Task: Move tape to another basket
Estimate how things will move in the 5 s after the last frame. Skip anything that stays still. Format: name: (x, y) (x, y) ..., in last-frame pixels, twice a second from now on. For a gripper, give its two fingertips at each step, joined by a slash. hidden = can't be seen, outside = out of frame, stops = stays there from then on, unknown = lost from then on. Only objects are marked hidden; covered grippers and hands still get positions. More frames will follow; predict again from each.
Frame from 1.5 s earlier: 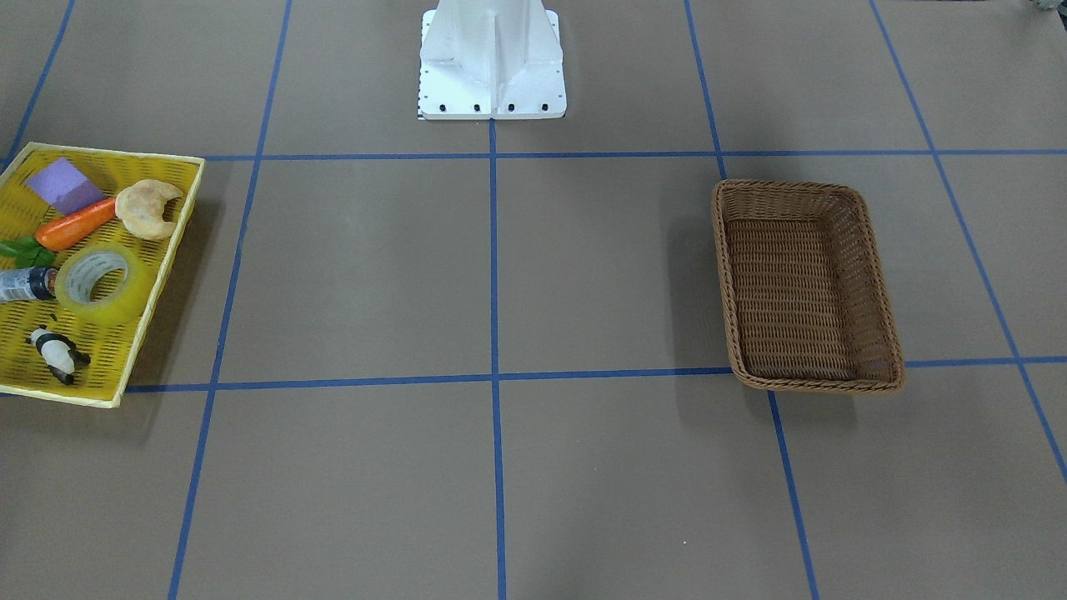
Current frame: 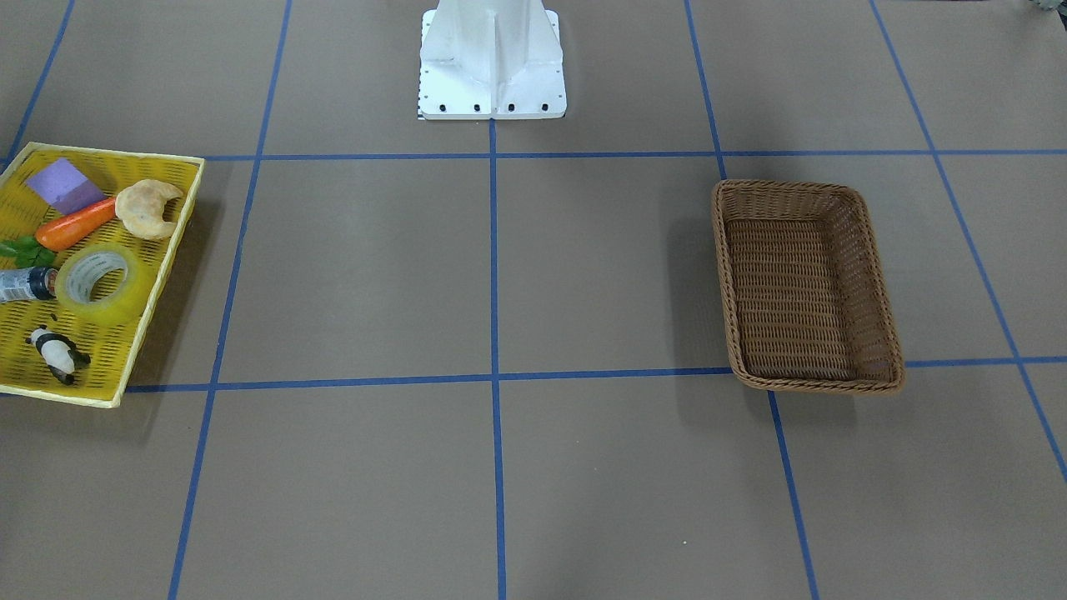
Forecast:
yellow tape roll: (102, 282) (102, 282) (102, 282) (102, 282) (102, 282) (102, 282) (102, 282) (102, 282) (100, 281) (89, 277) (78, 272)
robot's right gripper: outside outside outside outside (59, 260)/outside (74, 262)/(17, 302) (94, 266)/(39, 305) (103, 273)/(48, 311) (108, 281)/(60, 314) (98, 297)/(80, 309) (68, 295)/(54, 305)

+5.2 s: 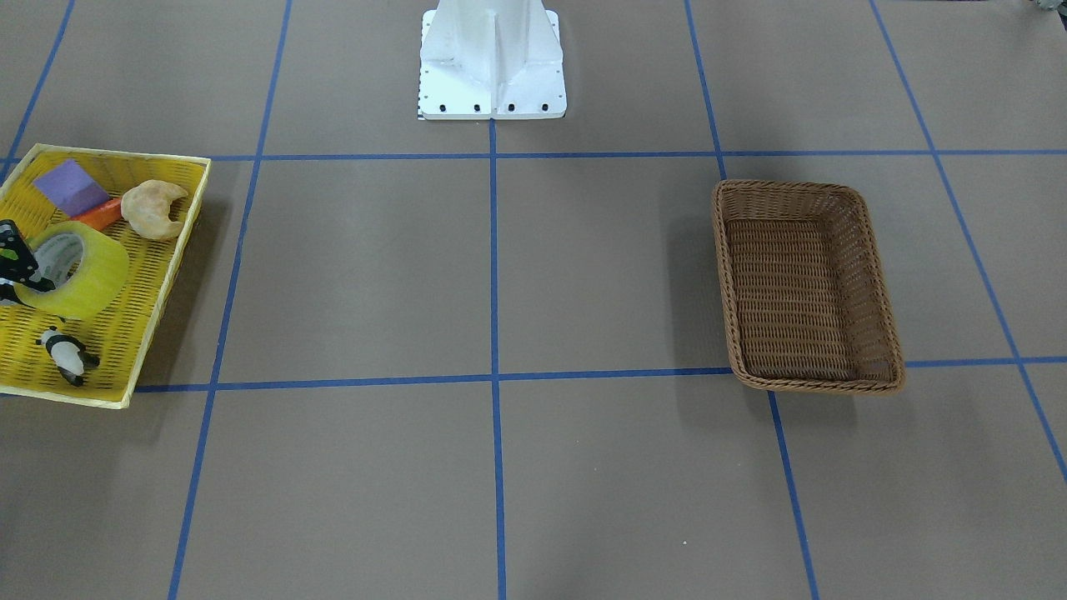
yellow tape roll: (73, 270) (170, 271) (266, 271) (359, 260) (429, 225) (468, 185) (498, 142) (521, 100) (531, 59) (531, 35) (529, 13)
robot's left gripper: outside outside outside outside outside outside (1062, 257)/(1061, 225) (969, 182)/(982, 129) (865, 121)/(901, 52) (746, 66)/outside (655, 40)/outside
robot's right gripper: (55, 291)/(42, 301) (109, 306)/(94, 316) (221, 309)/(206, 318) (345, 278)/(331, 286) (412, 249)/(401, 256) (471, 202)/(461, 211) (499, 166)/(490, 177) (516, 131)/(509, 143) (529, 92)/(524, 106) (540, 45)/(536, 62) (540, 16)/(536, 34)

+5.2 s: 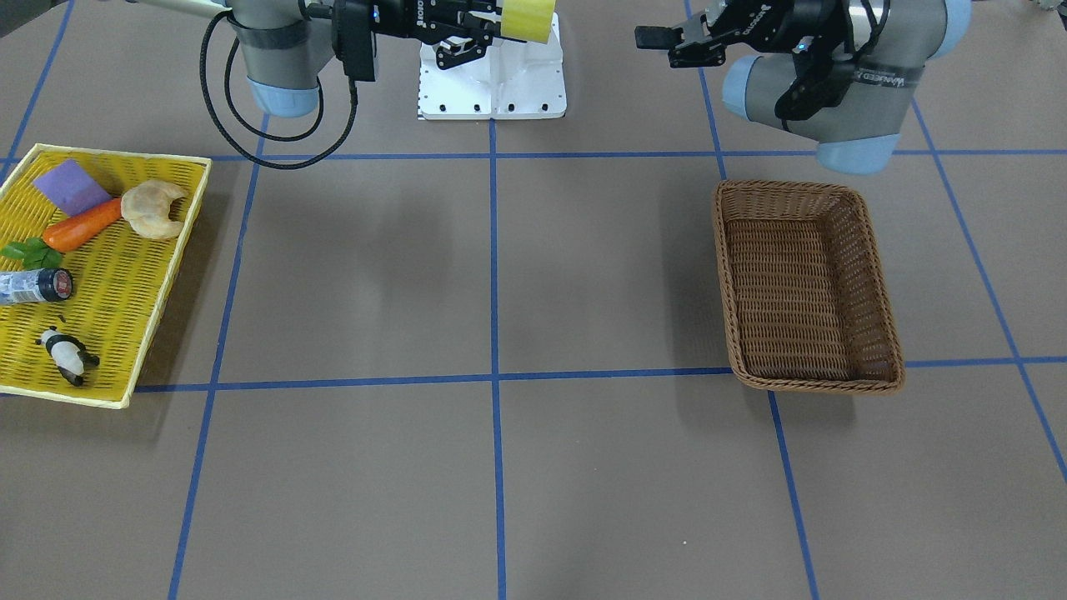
yellow tape roll: (528, 3) (530, 11) (531, 19) (532, 23) stops
robot's left gripper: (637, 36)/outside (608, 28)/outside (592, 26)/outside (566, 21)/outside (553, 16)/outside (545, 8)/outside outside outside outside stops
robot's right gripper: (539, 19)/(536, 37) (538, 34)/(534, 50) (538, 41)/(534, 58) (538, 43)/(534, 59) (539, 44)/(535, 60) (539, 46)/(535, 62) (539, 47)/(535, 63) (539, 47)/(536, 63) (539, 48)/(535, 64) (539, 41)/(533, 69) (532, 15)/(518, 82)

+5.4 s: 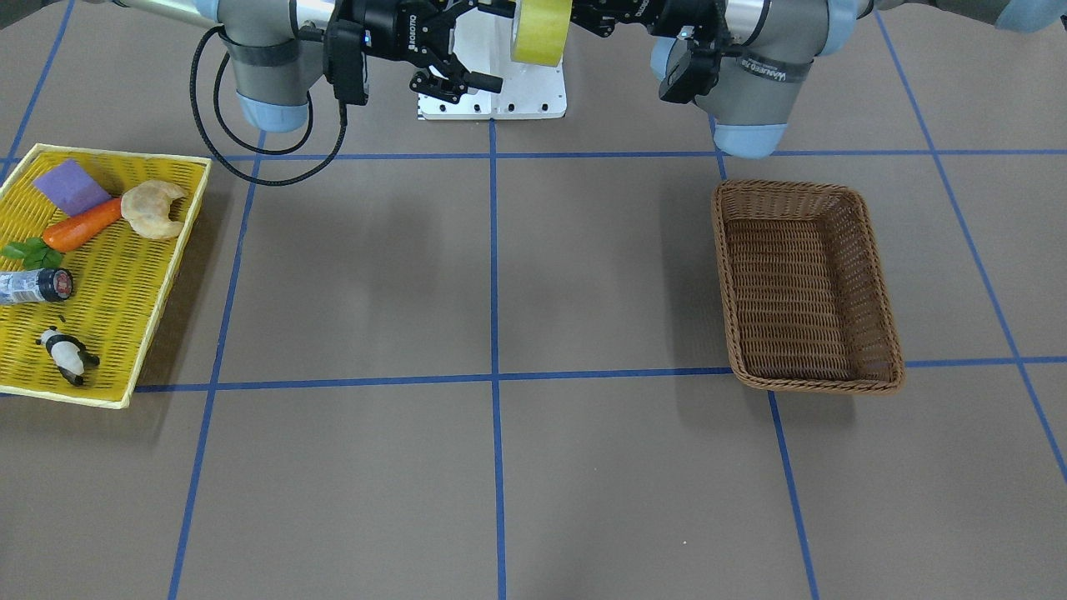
yellow tape roll: (542, 23) (558, 38) (601, 110) (658, 189) (793, 232) (873, 264) (854, 274) (834, 284) (818, 290) (804, 289) (800, 288)
robot's left gripper: outside (544, 2)/outside (563, 75)/(563, 59) (632, 175)/(626, 159) (779, 257)/(763, 250) (844, 269)/(824, 268) (814, 279)/(798, 279) (807, 285)/(792, 285) (791, 290)/(777, 290) (798, 287)/(756, 287) (853, 288)/(787, 286)
robot's right gripper: (522, 19)/(508, 87) (465, 64)/(449, 129) (334, 185)/(307, 243) (214, 312)/(154, 357) (87, 384)/outside outside outside outside outside outside outside

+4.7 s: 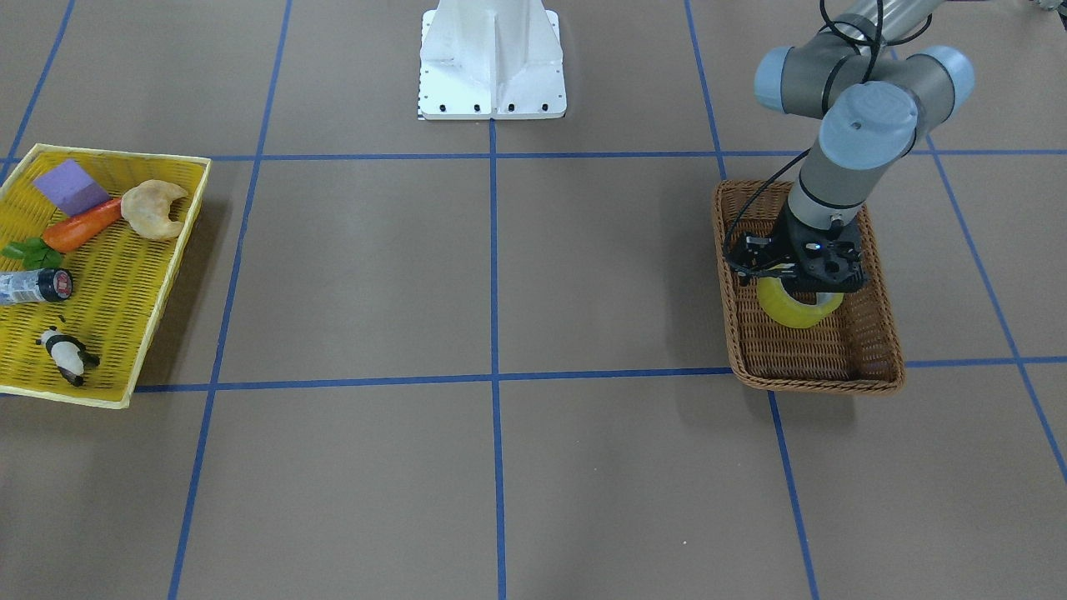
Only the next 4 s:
robot's left gripper: (807, 285)/(750, 285) (906, 291)/(835, 289) outside/(1064, 265) outside outside outside stops

